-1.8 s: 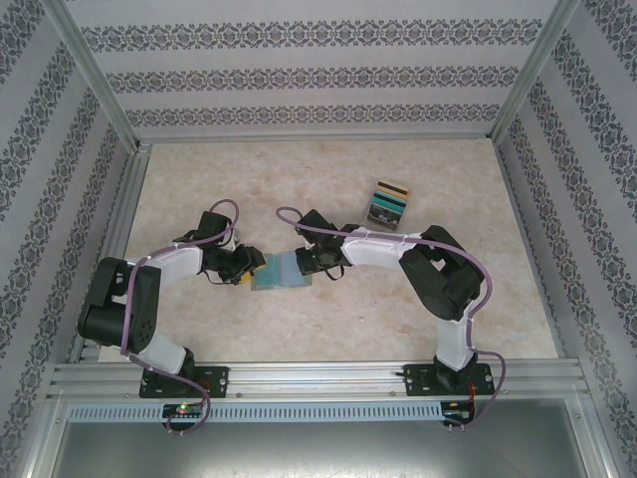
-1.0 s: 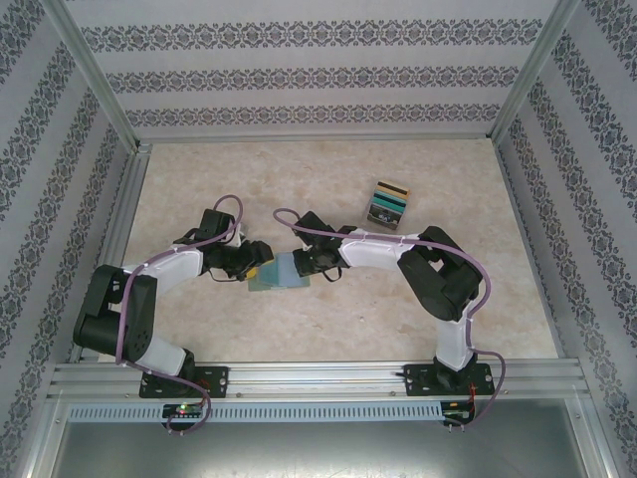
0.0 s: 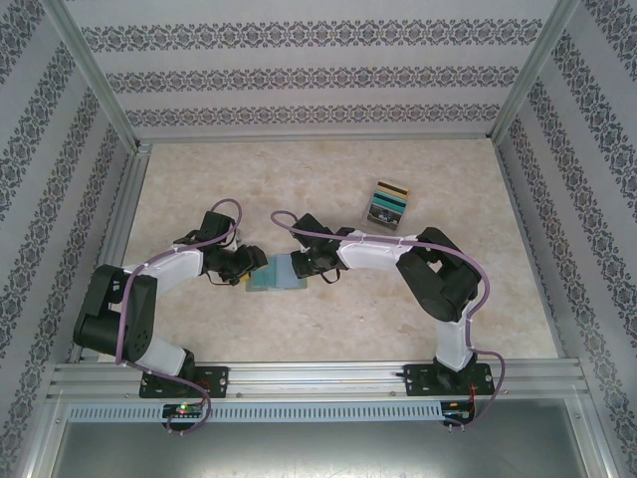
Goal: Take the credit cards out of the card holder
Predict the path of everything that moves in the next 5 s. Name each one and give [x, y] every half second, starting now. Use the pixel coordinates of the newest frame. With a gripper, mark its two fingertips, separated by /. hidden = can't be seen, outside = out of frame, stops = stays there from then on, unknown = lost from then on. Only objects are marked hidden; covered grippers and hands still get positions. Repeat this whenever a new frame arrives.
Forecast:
teal credit card: [263, 272] [271, 270] [280, 269] [286, 270] [289, 271] [289, 271] [288, 271] [285, 270] [273, 267] [259, 263] [272, 249]
robot's left gripper: [253, 274]/[266, 264] [262, 268]/[273, 260] [271, 267]/[285, 258] [256, 263]/[272, 254] [267, 268]/[275, 262] [273, 272]/[279, 267] [277, 271]/[280, 269] [279, 270]/[279, 270] [260, 271]/[260, 271] [253, 261]/[254, 261] [269, 243]/[269, 243]
robot's right gripper: [296, 265]/[300, 264] [296, 265]/[300, 264] [296, 265]/[300, 264] [302, 263]/[306, 263] [295, 265]/[297, 264] [293, 266]/[295, 265] [293, 266]/[295, 265] [293, 266]/[295, 265] [293, 266]/[295, 265] [294, 263]/[299, 262] [300, 242]/[307, 243]

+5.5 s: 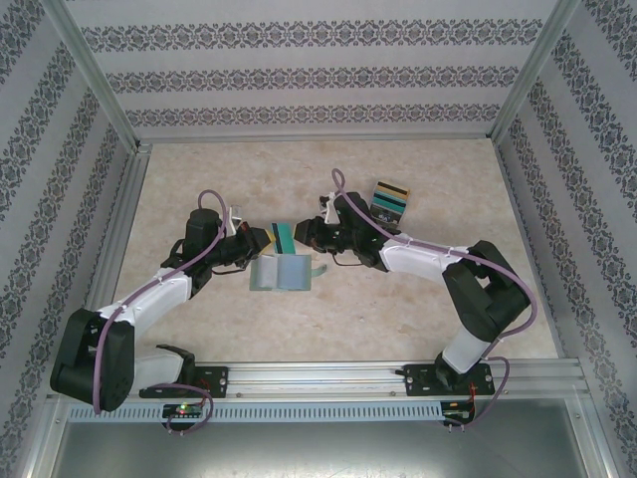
teal credit card: [283, 238] [283, 237] [284, 236] [286, 236] [306, 226] [351, 214] [379, 209] [384, 206] stops
robot's left gripper: [275, 238]/[275, 238] [276, 236]/[276, 236] [276, 237]/[276, 236] [276, 235]/[277, 235] [273, 243]/[279, 233] [264, 243]/[281, 226] [263, 247]/[281, 230] stops
robot's right gripper: [291, 230]/[296, 232] [289, 228]/[293, 231] [291, 228]/[296, 231] [293, 225]/[293, 225] [309, 221]/[310, 221] [357, 198]/[357, 198] [381, 196]/[382, 196] [386, 189]/[386, 188] stops

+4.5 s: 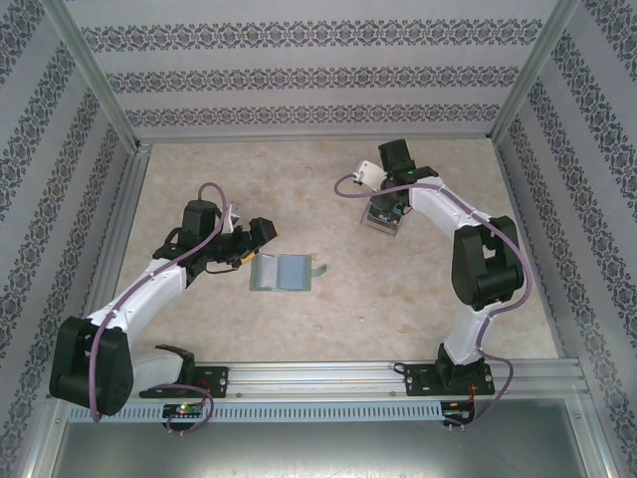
robot's left gripper: [259, 249]/[278, 233] [259, 249]/[278, 233] [259, 249]/[278, 233] [258, 249]/[277, 232] [256, 248]/[275, 231] [257, 249]/[276, 232] [257, 249]/[276, 232] [255, 249]/[275, 232] [244, 245]/[268, 229] [252, 254]/[256, 251] [249, 278]/[249, 278]
robot's right gripper: [384, 187]/[384, 186] [387, 186]/[388, 186] [385, 195]/[385, 194] [386, 198]/[387, 197] [386, 199]/[386, 198] [391, 196]/[391, 195] [395, 193]/[400, 188] [398, 186]/[405, 181] [386, 203]/[416, 196] [321, 246]/[351, 237] [276, 259]/[304, 259]

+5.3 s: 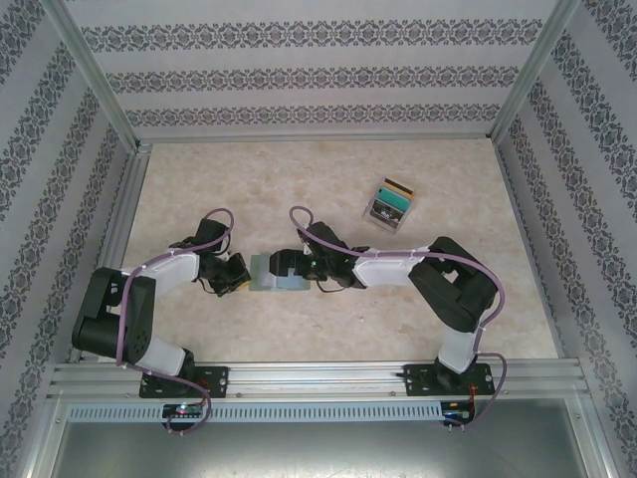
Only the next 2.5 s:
robot's left gripper: [249, 281]/[249, 281] [249, 281]/[249, 281] [248, 280]/[248, 280] [198, 248]/[228, 230] [163, 242]/[199, 233] [173, 230]/[207, 223]
robot's right gripper: [270, 262]/[297, 265] [251, 259]/[276, 262] [269, 251]/[295, 253] [334, 226]/[367, 223] [429, 224]/[467, 230] [417, 218]/[451, 221]

